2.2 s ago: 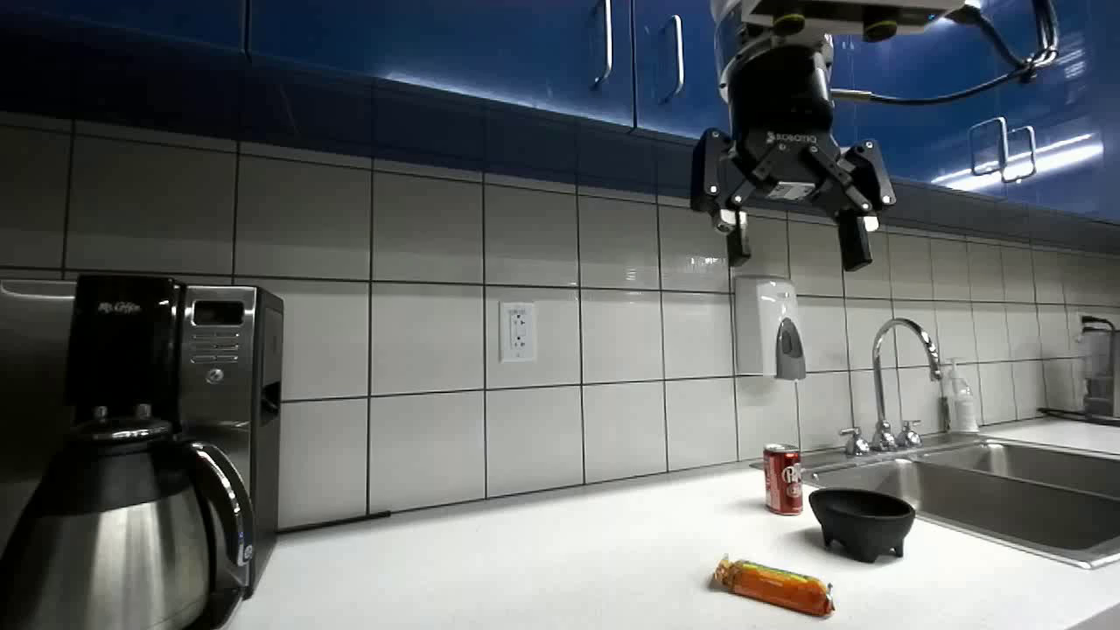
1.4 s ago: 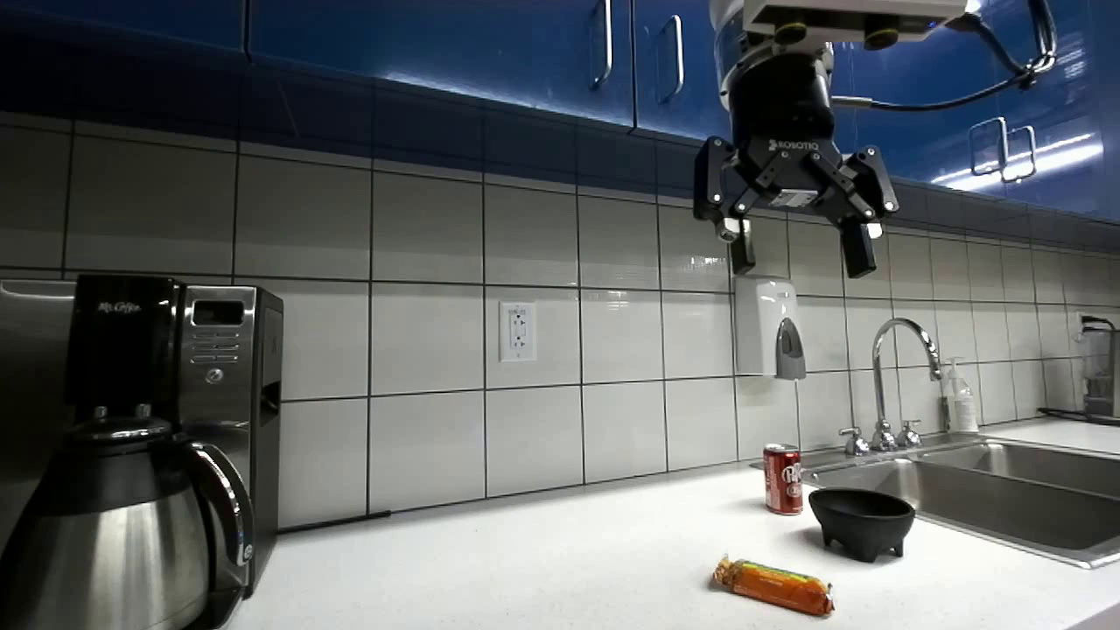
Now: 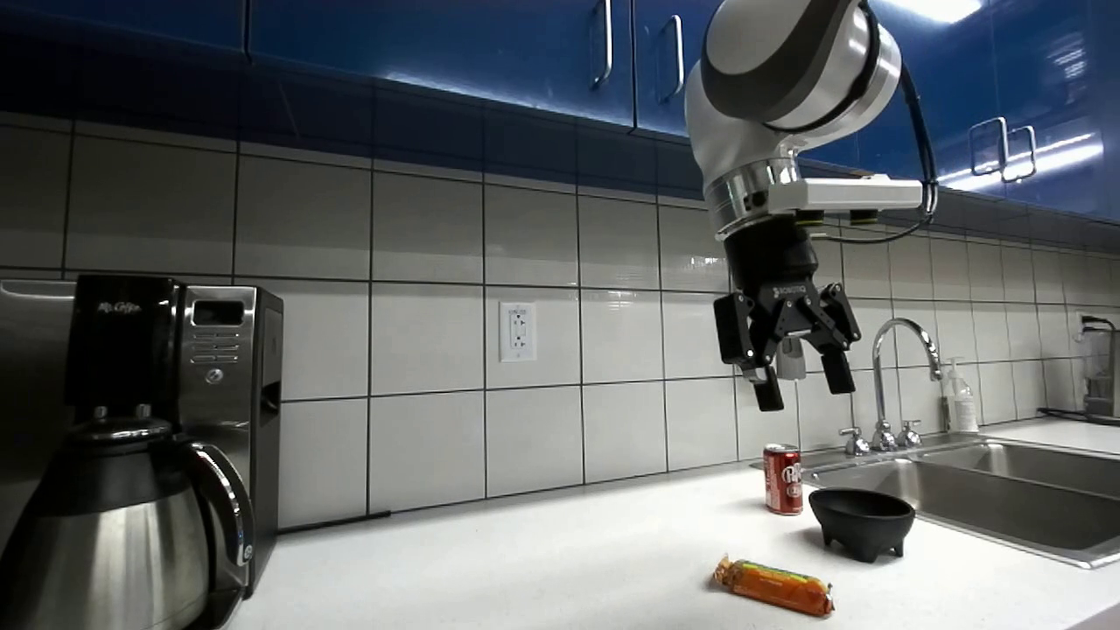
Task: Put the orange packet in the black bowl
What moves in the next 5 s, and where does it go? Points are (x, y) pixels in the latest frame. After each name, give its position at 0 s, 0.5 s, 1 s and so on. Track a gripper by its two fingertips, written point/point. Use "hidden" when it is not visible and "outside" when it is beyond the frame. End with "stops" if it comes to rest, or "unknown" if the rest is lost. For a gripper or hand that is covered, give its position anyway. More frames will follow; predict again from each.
gripper: (837, 392)/(776, 408) (827, 415)/(779, 431) (822, 443)/(786, 462) (823, 473)/(793, 497) (814, 494)/(787, 521) (806, 507)/(779, 536) (785, 527)/(759, 555) (785, 543)/(761, 571) (786, 554)/(763, 583) (787, 566)/(767, 592) (784, 578)/(774, 592)

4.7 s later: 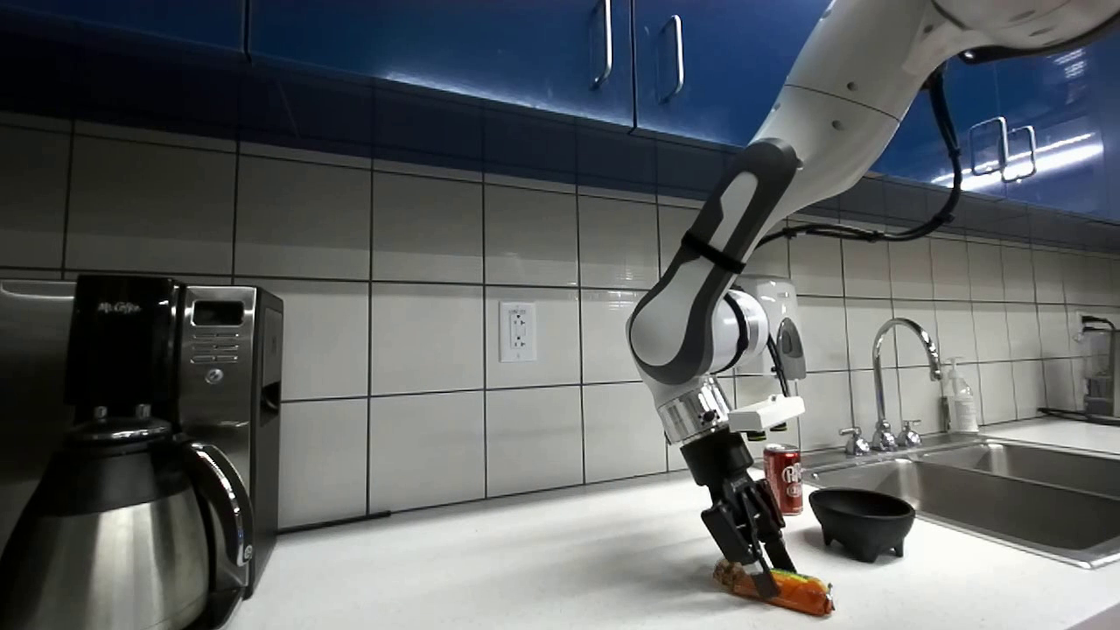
orange packet: (773, 588) (772, 585) (764, 548) (763, 514) (779, 493) (805, 488) (833, 481) (851, 482) (865, 486) (870, 501) (873, 509)
gripper: (786, 574)/(772, 593) (783, 576)/(773, 590) (771, 547)/(761, 560) (767, 503)/(756, 514) (790, 489)/(775, 496) (817, 480)/(799, 486) (841, 477)/(820, 482) (863, 479)/(841, 483) (884, 486)/(860, 489) (895, 485)/(852, 491) (897, 481)/(842, 487)

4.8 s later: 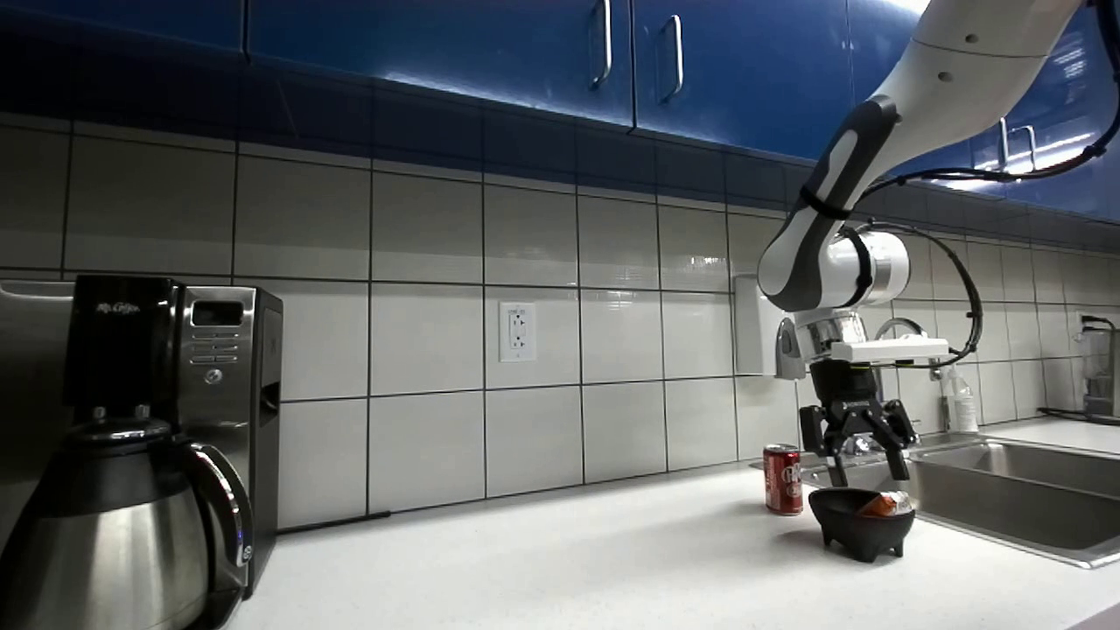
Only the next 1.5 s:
gripper: (899, 480)/(845, 487) (897, 479)/(839, 484) (930, 468)/(865, 470) (988, 475)/(915, 476)

